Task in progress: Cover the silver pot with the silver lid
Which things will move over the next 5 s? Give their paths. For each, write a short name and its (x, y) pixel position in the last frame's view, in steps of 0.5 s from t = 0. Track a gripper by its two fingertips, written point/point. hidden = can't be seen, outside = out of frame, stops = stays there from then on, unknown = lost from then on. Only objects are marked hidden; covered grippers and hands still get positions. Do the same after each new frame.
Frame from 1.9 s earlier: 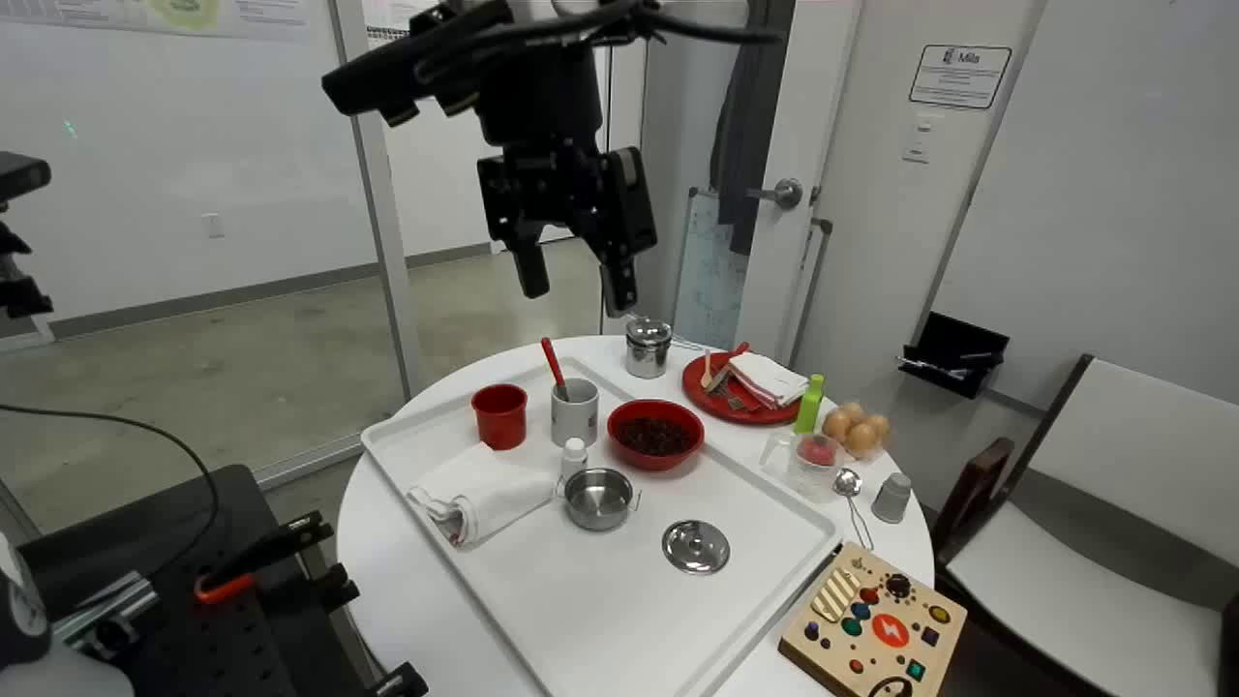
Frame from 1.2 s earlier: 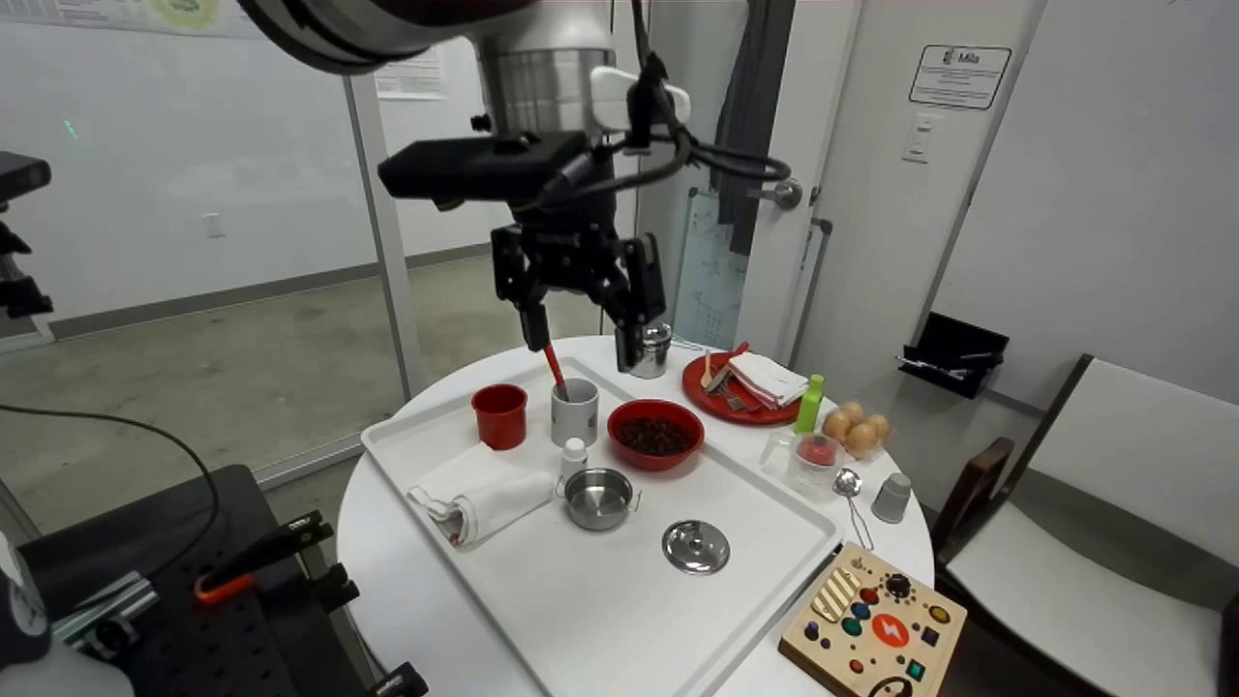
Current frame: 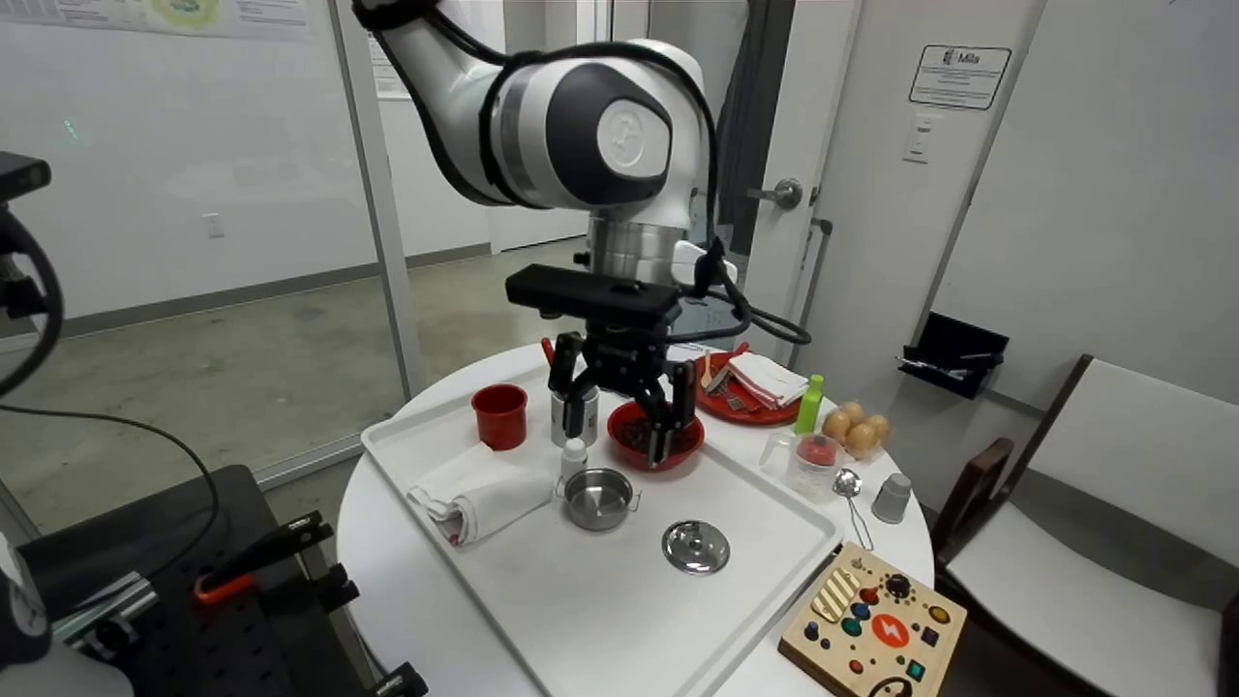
gripper: (655, 463)/(580, 438) (687, 499)/(618, 473) (727, 516)/(662, 487) (725, 516)/(661, 487) (724, 535)/(664, 507) (736, 551)/(679, 520) (739, 550)/(685, 520) (739, 549)/(685, 519) (728, 552)/(675, 521) (715, 555)/(675, 530) (700, 548)/(689, 541)

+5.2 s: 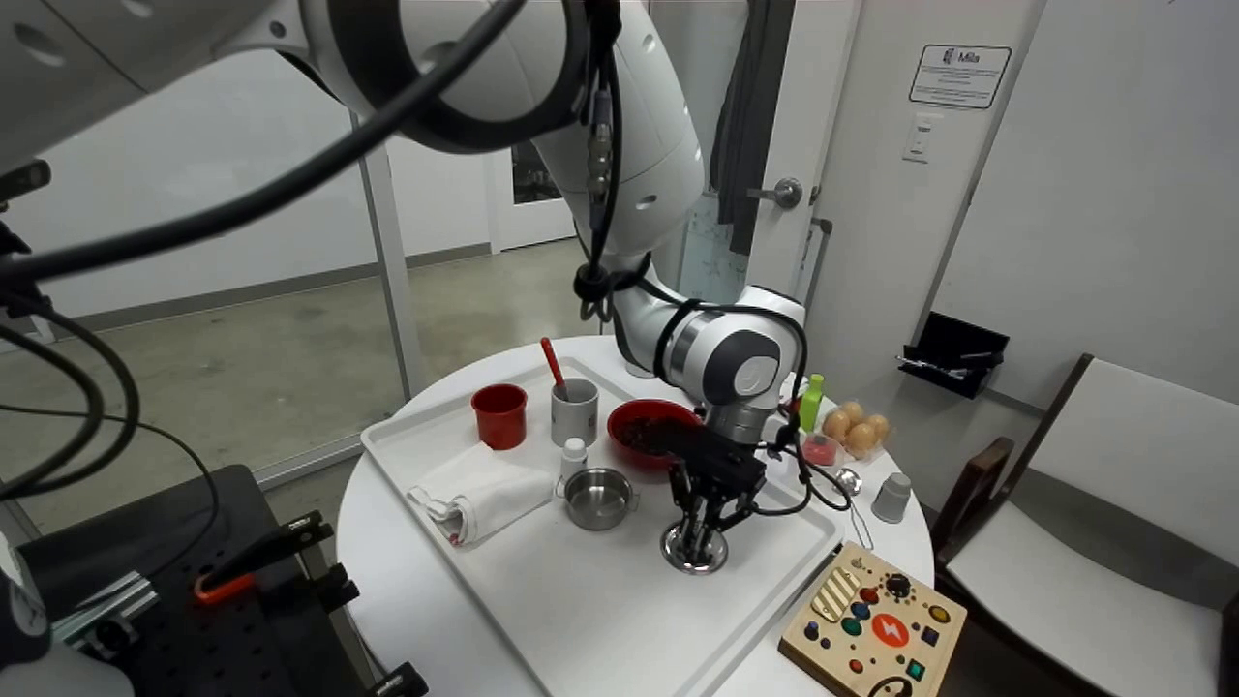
silver lid: (695, 546) (698, 540) (693, 517) (672, 495) (655, 489) (638, 483) (620, 485) (602, 487) stops
gripper: (699, 549)/(688, 542) (700, 546)/(689, 539) (705, 519)/(693, 513) (667, 491)/(655, 487) (659, 491)/(647, 486) (645, 481)/(633, 477) (618, 473)/(606, 470) (602, 482)/(590, 478) stops

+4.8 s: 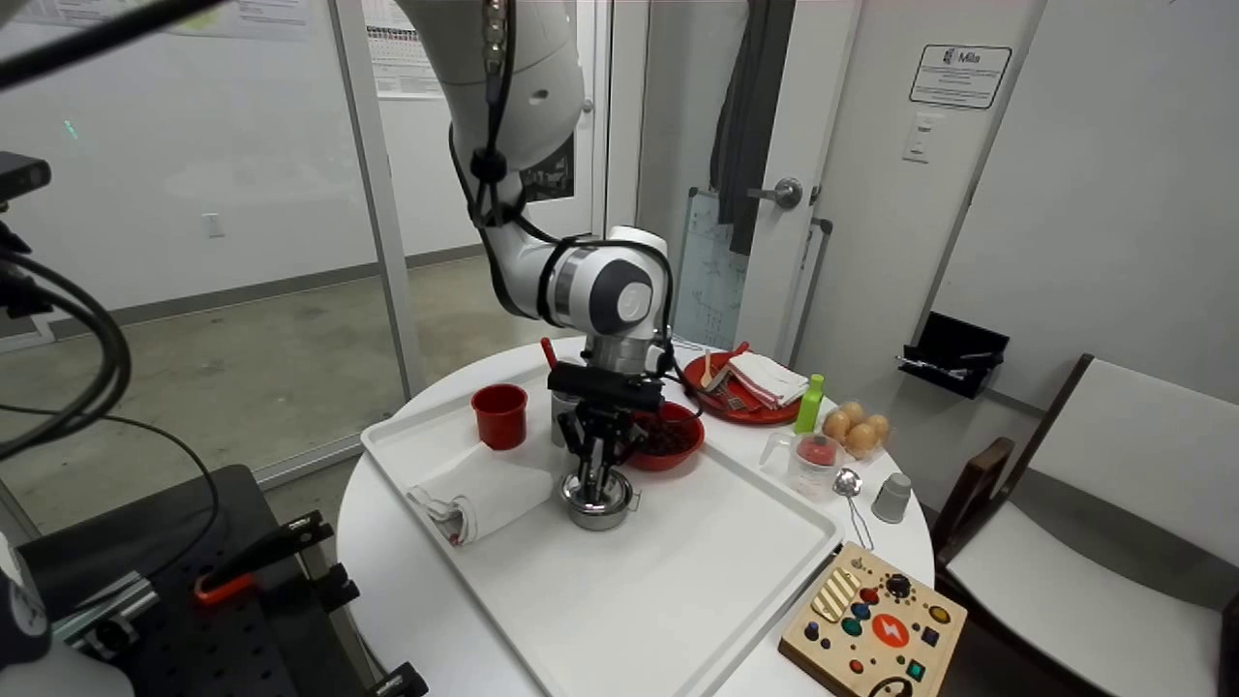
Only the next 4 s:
gripper: (600, 488)/(588, 485) (607, 487)/(593, 484) (629, 487)/(584, 476) (635, 485)/(578, 471) (626, 484)/(570, 469) (613, 485)/(557, 469) (604, 488)/(549, 472) (607, 487)/(552, 471) (618, 482)/(563, 466)

